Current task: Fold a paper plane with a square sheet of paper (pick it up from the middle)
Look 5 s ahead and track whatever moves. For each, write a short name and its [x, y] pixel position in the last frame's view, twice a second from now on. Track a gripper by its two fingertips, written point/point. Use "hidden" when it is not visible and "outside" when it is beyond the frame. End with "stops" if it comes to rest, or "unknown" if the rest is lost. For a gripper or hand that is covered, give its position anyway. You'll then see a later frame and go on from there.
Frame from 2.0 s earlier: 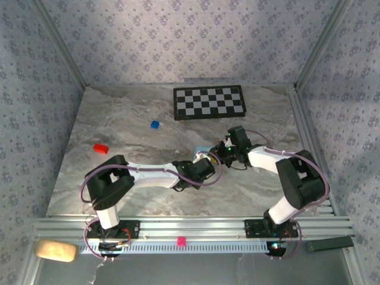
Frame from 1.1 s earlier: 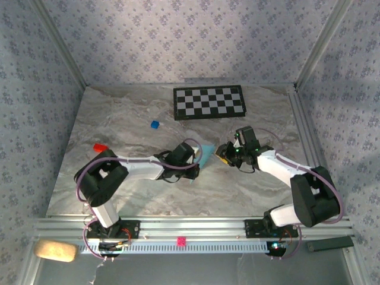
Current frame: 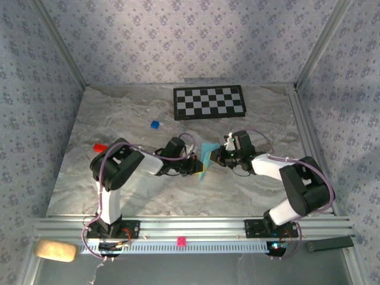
robot's left gripper: [205, 170]/[205, 170] [206, 170]/[206, 170] [206, 170]/[206, 170] [206, 170]/[206, 170] [206, 170]/[206, 170] [206, 170]/[207, 170] [206, 171]/[206, 171] [206, 174]/[206, 173] [206, 176]/[207, 176] [206, 180]/[207, 179] [198, 186]/[202, 185]

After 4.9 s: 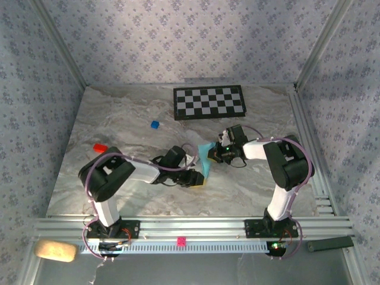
robot's left gripper: [202, 185]/[205, 184] [194, 171]/[196, 170] [205, 169]/[206, 169] [209, 166]/[209, 166] [207, 173]/[208, 173] [207, 178]/[208, 178] [206, 181]/[207, 181] [202, 190]/[202, 190] [202, 163]/[202, 163] [208, 167]/[208, 167] [208, 170]/[208, 170]

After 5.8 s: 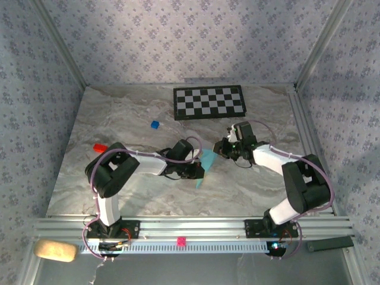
robot's left gripper: [204, 177]/[204, 177] [204, 177]/[204, 177] [203, 178]/[203, 178] [203, 178]/[203, 178] [203, 178]/[203, 178] [203, 178]/[203, 178] [201, 181]/[201, 181] [196, 188]/[196, 188] [196, 174]/[196, 174] [207, 173]/[207, 173] [200, 185]/[200, 185]
robot's right gripper: [213, 150]/[214, 151] [204, 163]/[204, 163] [210, 160]/[210, 161] [221, 150]/[222, 150] [216, 151]/[217, 151] [207, 163]/[207, 163] stops

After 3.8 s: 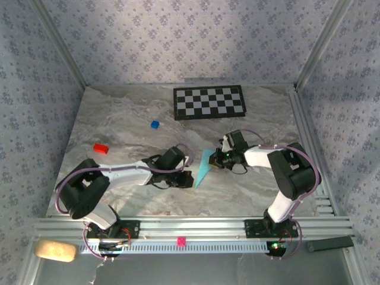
robot's left gripper: [192, 184]/[192, 184] [207, 170]/[207, 170] [204, 178]/[204, 178] [195, 189]/[195, 189] [203, 167]/[204, 167] [203, 172]/[203, 172] [203, 172]/[203, 172] [204, 172]/[204, 172] [203, 173]/[206, 173] [195, 163]/[199, 162] [198, 169]/[201, 168]
robot's right gripper: [209, 163]/[209, 163] [209, 162]/[210, 163] [210, 162]/[210, 162] [210, 162]/[210, 162] [210, 162]/[210, 162] [210, 161]/[210, 161] [208, 162]/[208, 162] [225, 145]/[226, 146] [221, 156]/[223, 158] [217, 161]/[219, 163] [216, 165]/[218, 166]

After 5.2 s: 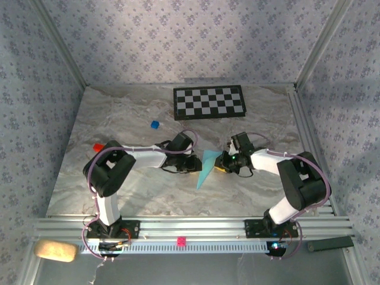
light blue folded paper: [207, 165] [208, 165] [206, 163] [199, 161] [191, 161] [191, 162] [191, 163] [192, 164] [190, 164] [187, 163] [184, 162]
robot's left gripper: [198, 170]/[201, 170] [201, 172]/[203, 171] [205, 172]/[206, 172] [194, 165]/[194, 165] [188, 167]/[188, 167] [188, 167]/[188, 167] [189, 168]/[191, 168] [190, 169]/[192, 169] [191, 170]/[193, 170] [194, 170]/[194, 170] [182, 165]/[182, 165]
robot's right gripper: [215, 166]/[218, 167] [214, 166]/[215, 167] [213, 167]/[215, 168] [212, 159]/[217, 162] [197, 159]/[202, 162] [193, 159]/[197, 162] [195, 161]/[197, 162] [196, 162]/[199, 164] [196, 163]/[199, 164] [197, 163]/[200, 164] [206, 154]/[210, 157]

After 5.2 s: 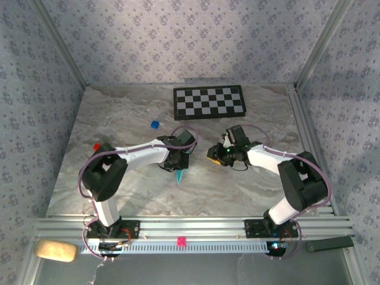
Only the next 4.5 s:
robot's left gripper: [179, 166]/[179, 166] [179, 167]/[179, 167] [178, 168]/[180, 168] [177, 168]/[181, 168] [176, 167]/[184, 167] [177, 167]/[185, 166] [178, 162]/[188, 161] [167, 151]/[179, 149] [134, 149]/[152, 143] [99, 146]/[120, 139]
robot's right gripper: [208, 156]/[213, 159] [208, 157]/[213, 160] [208, 157]/[213, 160] [208, 157]/[213, 161] [209, 158]/[214, 161] [210, 157]/[215, 160] [212, 155]/[218, 158] [230, 143]/[237, 146] [257, 138]/[270, 143] [253, 141]/[267, 141]

